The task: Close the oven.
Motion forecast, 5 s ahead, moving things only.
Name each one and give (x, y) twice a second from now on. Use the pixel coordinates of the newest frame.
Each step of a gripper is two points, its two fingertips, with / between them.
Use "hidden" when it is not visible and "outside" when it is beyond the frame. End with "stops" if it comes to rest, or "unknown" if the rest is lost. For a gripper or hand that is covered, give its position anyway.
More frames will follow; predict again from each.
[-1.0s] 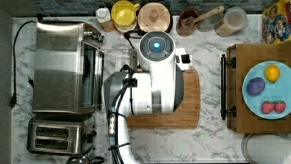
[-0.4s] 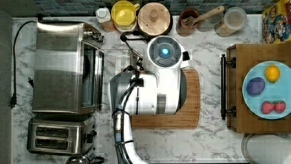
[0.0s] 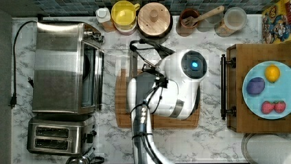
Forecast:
glass toaster oven door: (118, 81) (118, 81) (118, 81) (118, 81) (118, 81) (118, 81) (118, 81) (117, 80) (115, 79) (112, 79) (103, 77)
gripper: (156, 76)/(152, 74) (157, 91)/(154, 90) (150, 91)/(147, 90) (144, 83)/(141, 83) (141, 85)/(138, 85) (137, 83)/(135, 83) (137, 84)/(134, 84) (135, 86)/(133, 85) (130, 84)/(127, 84) (125, 83)/(121, 82) (115, 82)/(111, 82)

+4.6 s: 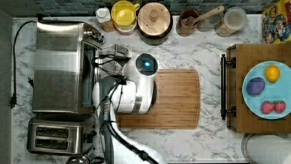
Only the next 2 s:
glass toaster oven door: (111, 78) (101, 77) (90, 76) stops
gripper: (123, 83)/(119, 82) (111, 82)/(107, 82) (85, 83)/(81, 84) (81, 83)/(77, 83) (77, 78)/(73, 77)

